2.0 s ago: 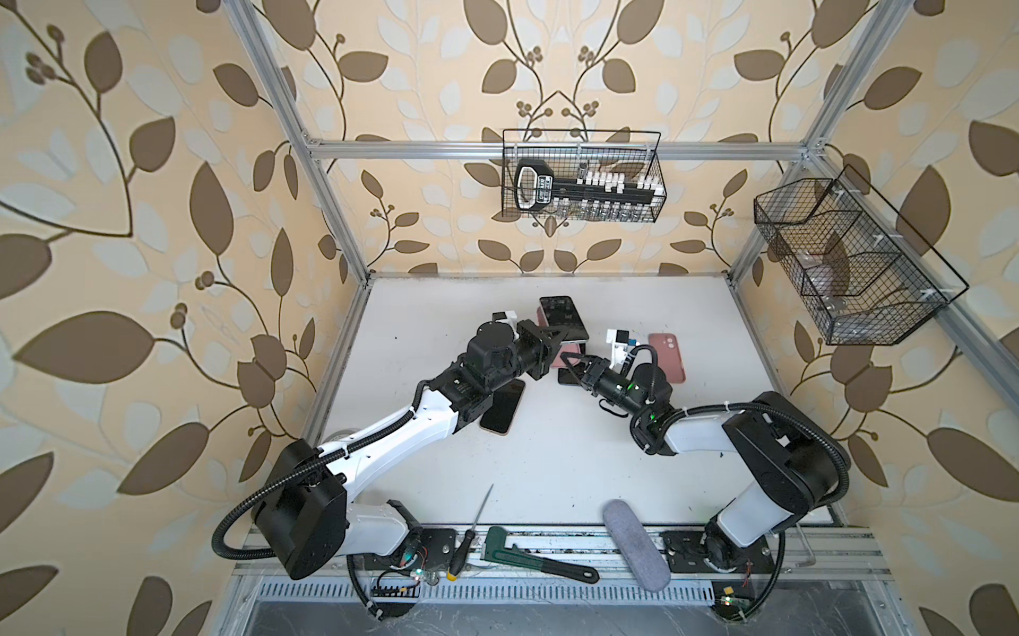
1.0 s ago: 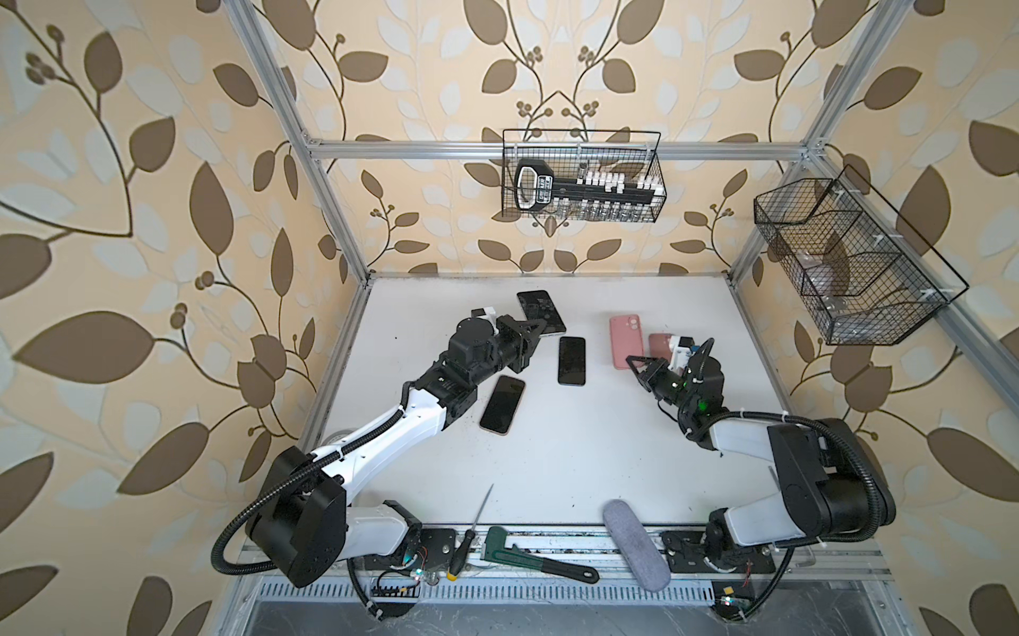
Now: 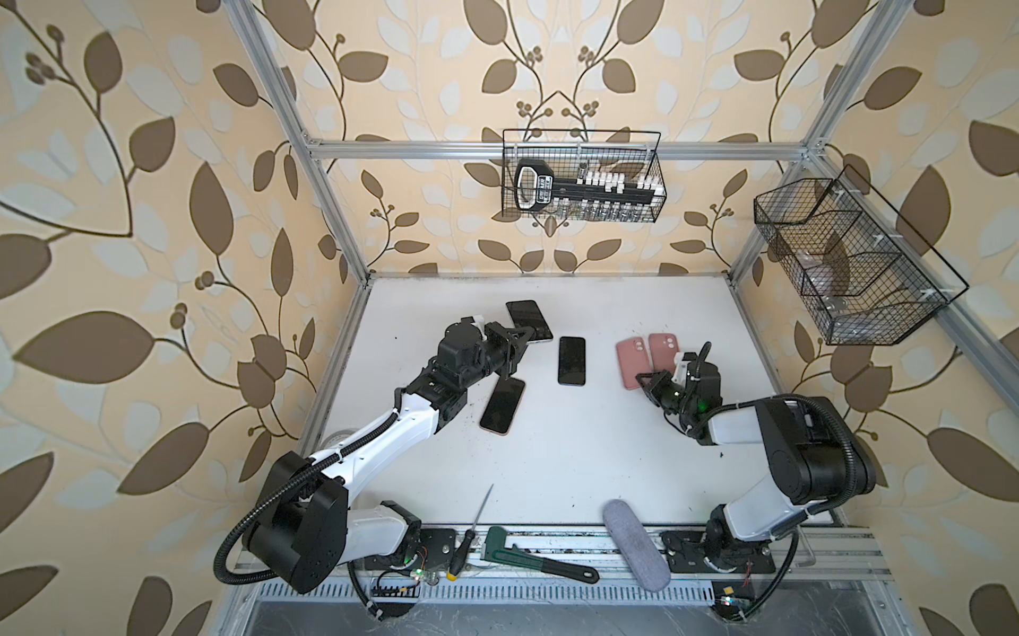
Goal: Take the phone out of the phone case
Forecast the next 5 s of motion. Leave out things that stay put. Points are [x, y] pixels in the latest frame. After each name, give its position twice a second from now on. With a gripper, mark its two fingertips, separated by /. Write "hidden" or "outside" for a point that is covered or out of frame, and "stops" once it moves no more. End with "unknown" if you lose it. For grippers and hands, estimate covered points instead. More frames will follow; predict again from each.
black smartphone: [530, 320] [529, 321] [528, 321] [527, 322] [528, 328] [529, 333] [534, 344] [536, 351] stops
left gripper: [535, 329]/[530, 337] [533, 331]/[529, 339] [533, 331]/[528, 339] [531, 332]/[527, 340] [527, 337]/[525, 344] [523, 342]/[524, 349] [526, 353]/[528, 358] [531, 358]/[530, 365] [534, 353]/[529, 364] [533, 350]/[529, 364] [521, 335]/[530, 353]
right gripper: [637, 375]/[639, 382] [644, 381]/[646, 388] [654, 377]/[655, 388] [664, 375]/[665, 390] [657, 372]/[660, 390] [649, 369]/[655, 391] [647, 369]/[655, 393] [648, 370]/[656, 394] [650, 369]/[656, 395] [650, 369]/[658, 394] [653, 359]/[662, 386]

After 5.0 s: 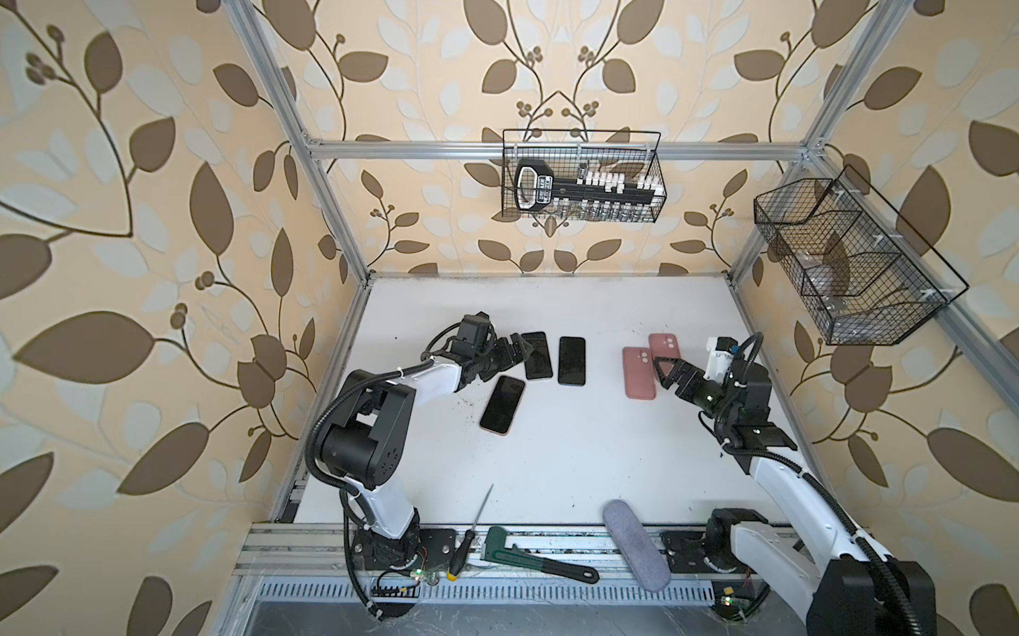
black smartphone in pink case: [503, 404] [503, 404] [503, 404] [503, 404] [503, 404] [503, 404] [500, 407] [498, 412] [505, 416] [527, 420] [533, 419]
left gripper: [521, 335]/[530, 353] [513, 350]/[516, 377] [490, 393]/[522, 402] [482, 401]/[522, 412] [479, 401]/[522, 417] [481, 400]/[521, 415] [483, 402]/[520, 412] [479, 410]/[518, 412] [485, 419]/[525, 409] [506, 426]/[545, 409] [512, 426]/[552, 406]

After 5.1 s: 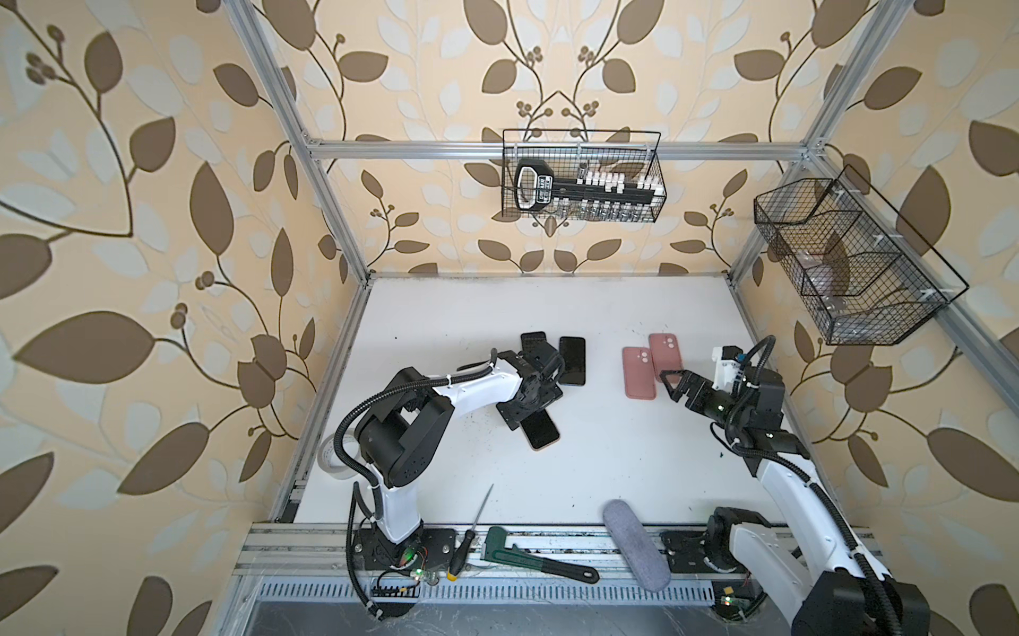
left gripper: [513, 426]/[553, 405] [505, 413]/[553, 385] [465, 387]/[507, 362] [429, 382]/[466, 355] [421, 382]/[457, 354] [420, 382]/[455, 353] [420, 382]/[455, 353] [420, 382]/[455, 353] [420, 382]/[455, 353] [423, 387]/[457, 359] [444, 403]/[474, 375]
right gripper: [661, 372]/[670, 397] [645, 374]/[659, 399] [595, 385]/[610, 411] [550, 409]/[562, 436] [532, 420]/[543, 449] [523, 426]/[534, 455] [533, 419]/[526, 450] [546, 413]/[520, 445] [548, 414]/[523, 441] [549, 417]/[524, 437] [550, 414]/[526, 433]

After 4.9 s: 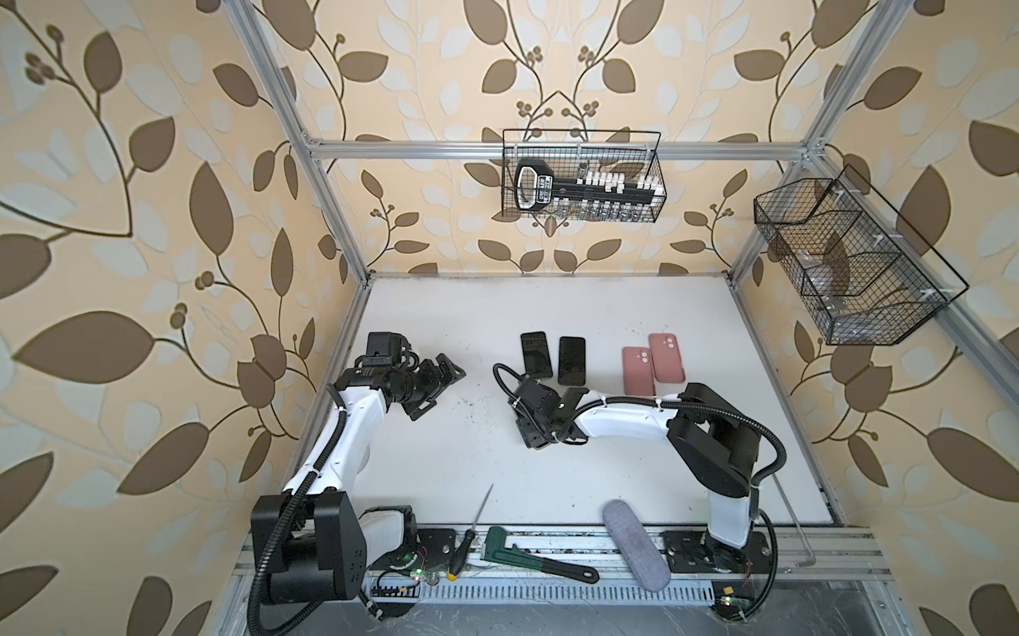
black smartphone in pink case: [533, 418] [533, 405] [532, 401] [532, 401] [531, 397] [530, 386] [529, 374] [529, 347] [535, 335] [542, 334] [547, 339]
left gripper: [433, 402]/[465, 374] [476, 406]/[501, 379] [499, 398]/[513, 377] [506, 392]/[515, 379] [508, 386]/[515, 377] [507, 376]/[512, 368] [506, 366]/[510, 358] [506, 333]/[504, 340] [512, 325]/[509, 333] [520, 326]/[515, 334] [526, 330]/[521, 338]
right gripper: [549, 417]/[525, 436] [552, 406]/[529, 426] [551, 404]/[528, 423] [550, 402]/[526, 423] [553, 398]/[535, 421] [564, 389]/[563, 413] [574, 381]/[592, 406] [575, 387]/[589, 404] [569, 386]/[583, 401] [565, 388]/[577, 399] [561, 382]/[570, 394]

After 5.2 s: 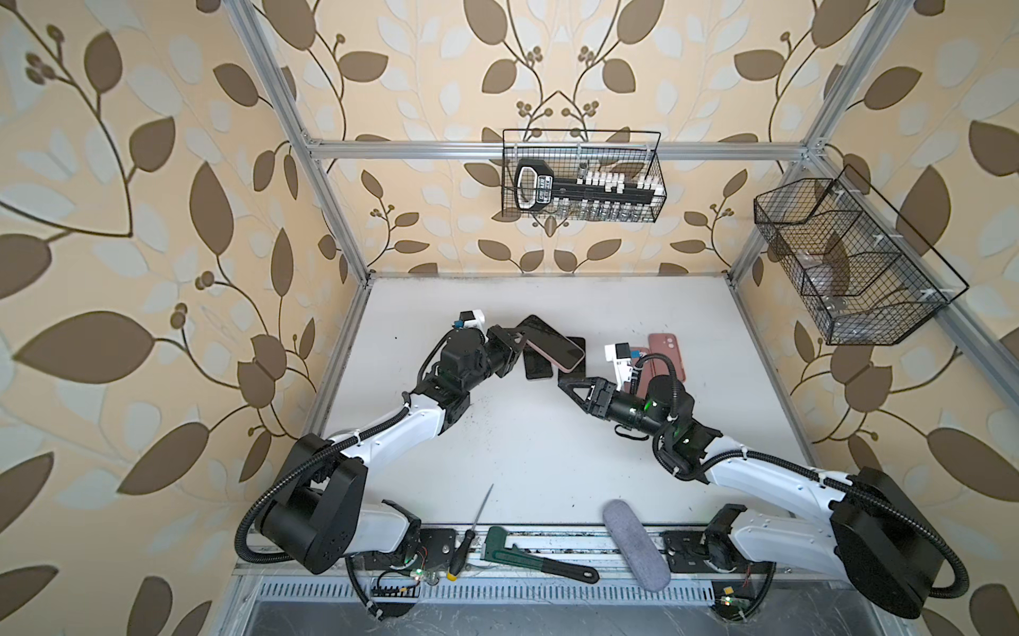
right gripper: [559, 378]/[567, 391] [562, 369]/[570, 378] [559, 364]/[565, 374] [559, 364]/[565, 374] [559, 361]/[565, 370] [560, 361]/[566, 369] [562, 364]/[568, 371] [562, 369]/[567, 376] stops

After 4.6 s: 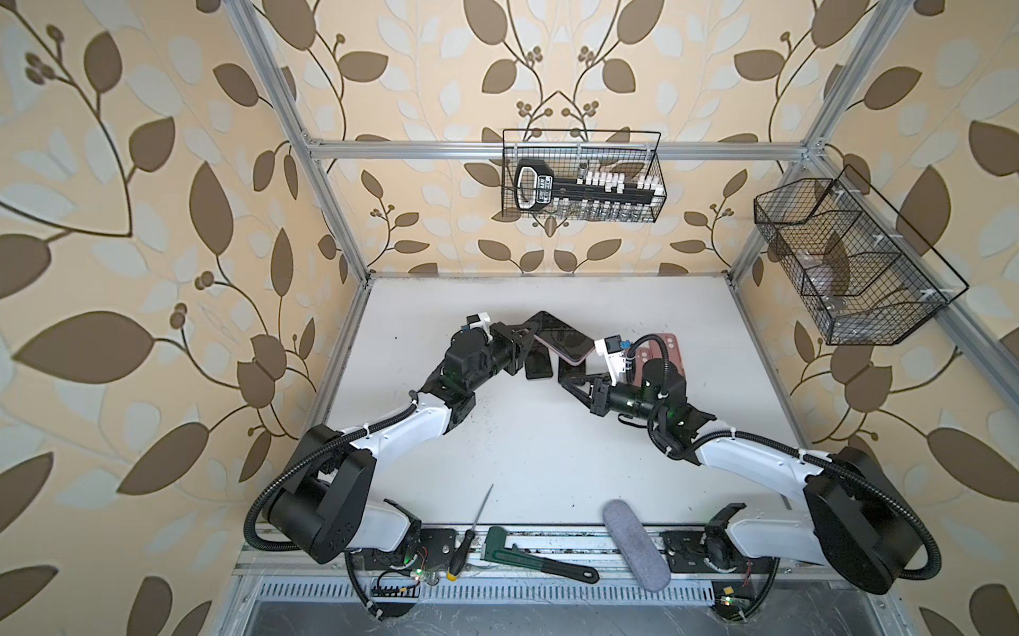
left gripper: [537, 329]/[533, 339] [537, 329]/[533, 339] [540, 318]/[535, 328] [541, 302]/[536, 311] [547, 309]/[543, 317] [551, 316]/[548, 324] [555, 318]/[551, 325] [558, 318]/[555, 324] [560, 317]/[557, 323] stops
right gripper: [560, 377]/[565, 385] [564, 372]/[568, 382] [591, 369]/[587, 377] [610, 369]/[598, 381] [610, 376]/[597, 391] [606, 382]/[593, 400] [592, 382]/[583, 399] [582, 382]/[576, 397] stops

